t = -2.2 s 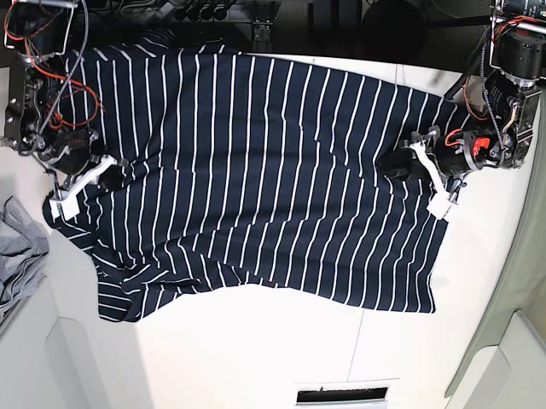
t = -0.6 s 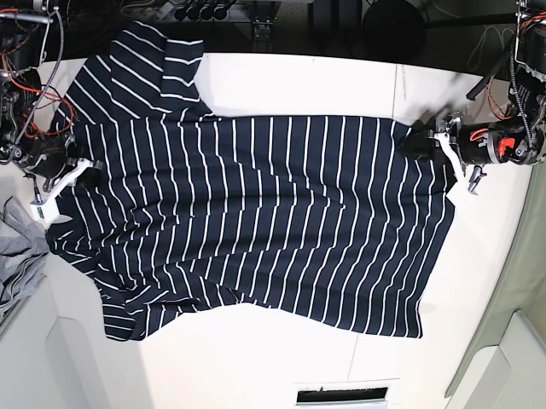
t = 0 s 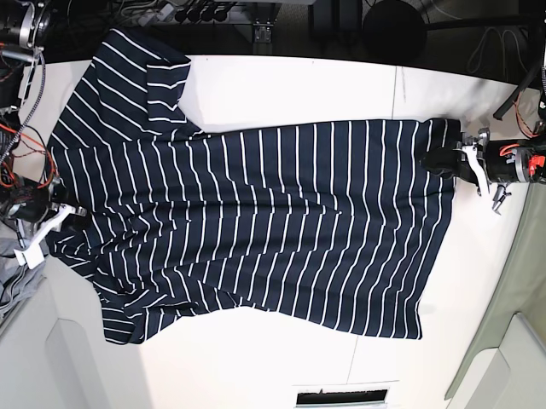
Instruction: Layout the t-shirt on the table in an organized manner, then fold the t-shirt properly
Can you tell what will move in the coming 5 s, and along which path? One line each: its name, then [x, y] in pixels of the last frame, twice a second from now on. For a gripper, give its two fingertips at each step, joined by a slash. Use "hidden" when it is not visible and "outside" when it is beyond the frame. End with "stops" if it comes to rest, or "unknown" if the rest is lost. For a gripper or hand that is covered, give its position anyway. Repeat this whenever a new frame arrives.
navy striped t-shirt: [239, 207] [239, 207] [239, 207] [239, 207] [239, 204] [240, 195] [239, 195] [236, 200] [236, 210] [237, 223] [237, 224]
robot's left gripper: [426, 167]/[417, 161] [462, 161]/[447, 155] [468, 145]/[450, 140] [450, 138]/[431, 134] [438, 144]/[437, 144] [455, 140]/[454, 139] [492, 145]/[491, 145] [493, 166]/[492, 166] [476, 198]/[475, 198] [457, 198]/[442, 194] [483, 191]/[467, 190]
robot's right gripper: [86, 229]/[86, 229] [56, 128]/[41, 125] [76, 116]/[60, 112] [101, 115]/[86, 111] [88, 107]/[87, 107] [72, 91]/[71, 91] [58, 73]/[57, 74] [45, 120]/[45, 120] [61, 179]/[61, 179] [85, 215]/[70, 208] [50, 171]/[36, 161]

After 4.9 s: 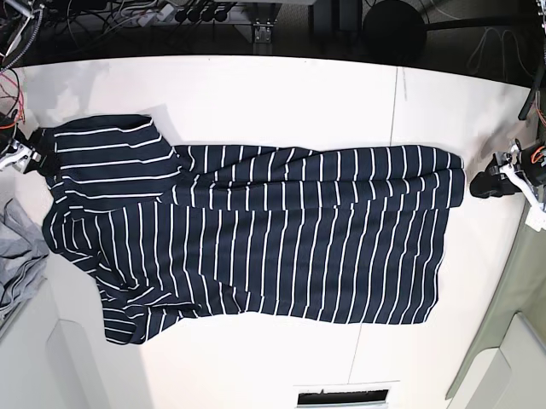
navy striped t-shirt: [237, 224] [237, 224] [237, 224] [242, 218] [254, 204] [249, 173] stops
robot's left gripper: [481, 196]/[467, 195] [475, 177]/[458, 177] [457, 175]/[438, 176] [438, 176]/[431, 176] [468, 160]/[466, 160] [467, 133]/[464, 131] [473, 153]/[457, 143] [474, 173]/[456, 160] [493, 220]/[471, 210] [481, 261]/[459, 262] [443, 254]/[442, 254]
robot's right gripper: [56, 179]/[42, 169] [47, 161]/[32, 151] [41, 159]/[21, 147] [75, 163]/[60, 152] [74, 134]/[73, 133] [57, 106]/[56, 106] [31, 144]/[18, 137] [31, 229]/[15, 223] [106, 252]/[84, 245] [126, 239]/[102, 232] [122, 238]/[105, 233]

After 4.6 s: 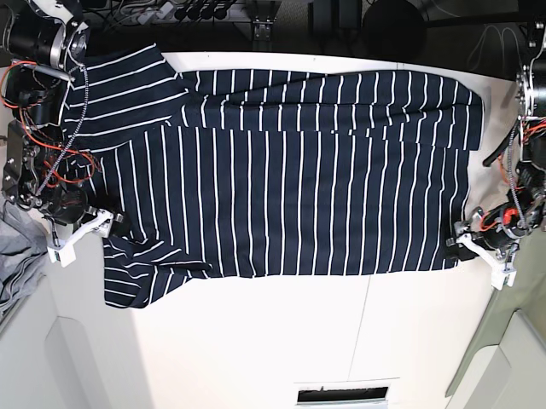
navy striped t-shirt: [251, 170] [251, 170] [258, 167] [256, 153] [252, 142] [251, 140] [252, 139] [258, 137] [261, 133] [258, 127] [258, 126]
robot's left gripper: [468, 260]/[446, 264] [440, 257]/[439, 257] [469, 271]/[468, 271] [472, 199]/[471, 199] [461, 187]/[460, 187] [463, 180]/[462, 180] [463, 179]/[462, 179] [476, 187]/[475, 187] [496, 172]/[495, 172] [495, 142]/[487, 141] [499, 142]/[488, 141]
robot's right gripper: [126, 239]/[102, 232] [114, 242]/[111, 241] [87, 254]/[87, 254] [82, 178]/[82, 177] [69, 212]/[49, 209] [72, 244]/[53, 235] [130, 237]/[118, 232] [133, 251]/[132, 251] [116, 169]/[115, 169] [121, 155]/[99, 162] [126, 185]/[126, 185]

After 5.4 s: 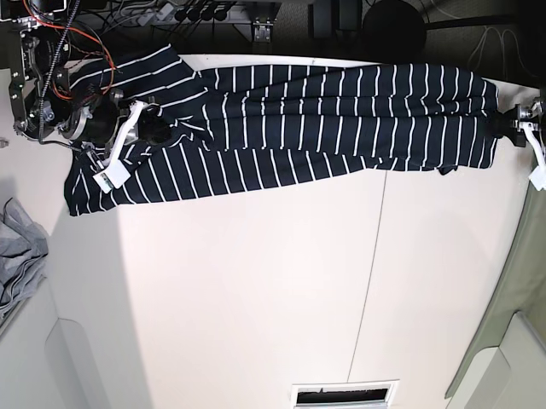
navy striped t-shirt: [258, 126] [251, 127] [250, 127] [258, 133] [245, 133] [225, 133] [206, 130] stops
robot's left gripper: [499, 134]/[484, 131] [461, 125]/[446, 123] [445, 131]/[443, 131] [481, 172]/[480, 171] [427, 175]/[426, 172] [329, 161]/[327, 158] [245, 150]/[243, 147] [194, 178]/[179, 161] [283, 189]/[281, 188] [339, 169]/[339, 169] [282, 131]/[282, 131]
robot's right gripper: [168, 145]/[168, 145] [167, 142]/[167, 142] [166, 143]/[166, 143] [162, 164]/[162, 164] [158, 163]/[158, 163] [155, 157]/[155, 157] [155, 157]/[155, 157] [162, 154]/[148, 160] stops

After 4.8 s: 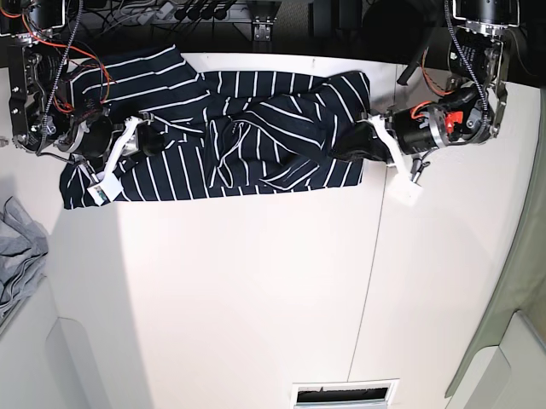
navy striped t-shirt: [206, 130] [205, 130] [205, 130] [205, 130] [206, 130] [196, 131] [192, 137] [212, 150] [232, 164] [241, 159] [250, 148]
robot's left gripper: [324, 153]/[324, 152] [218, 142]/[217, 141] [210, 130]/[210, 129] [213, 137]/[212, 136] [214, 137]/[213, 136] [208, 169]/[207, 168] [279, 216]/[278, 216] [332, 143]/[332, 143] [295, 123]/[294, 122] [295, 134]/[295, 134] [304, 136]/[303, 136]
robot's right gripper: [162, 157]/[148, 162] [162, 157]/[148, 162] [108, 195]/[90, 195] [94, 167]/[70, 162] [124, 162]/[101, 159] [112, 153]/[109, 153] [78, 168]/[75, 168] [123, 209]/[120, 210] [224, 203]/[221, 204] [308, 141]/[286, 163] [333, 169]/[311, 196]

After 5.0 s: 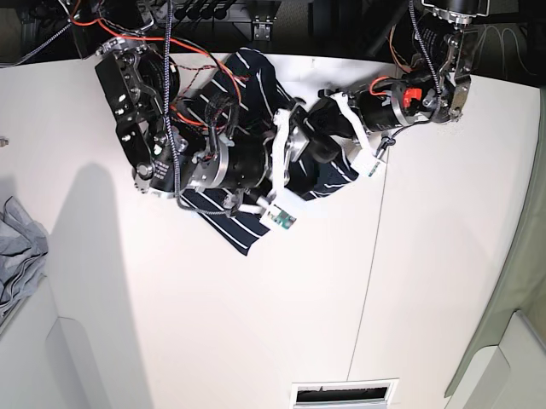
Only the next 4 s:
navy striped t-shirt: [250, 148] [250, 147] [252, 145] [230, 157] [288, 152] [281, 160] [278, 163] stops
robot's left gripper: [304, 136]/[303, 136] [377, 182]/[376, 182] [251, 101]/[250, 100] [277, 137]/[276, 136] [289, 220]/[288, 219] [304, 235]/[304, 235] [362, 130]/[362, 129] [374, 35]/[373, 34] outside
robot's right gripper: [333, 169]/[311, 196] [235, 278]/[235, 278] [283, 236]/[282, 237] [232, 215]/[232, 215] [254, 150]/[254, 150] [201, 196]/[201, 196] [140, 151]/[140, 151] [144, 72]/[144, 72] [162, 13]/[161, 13]

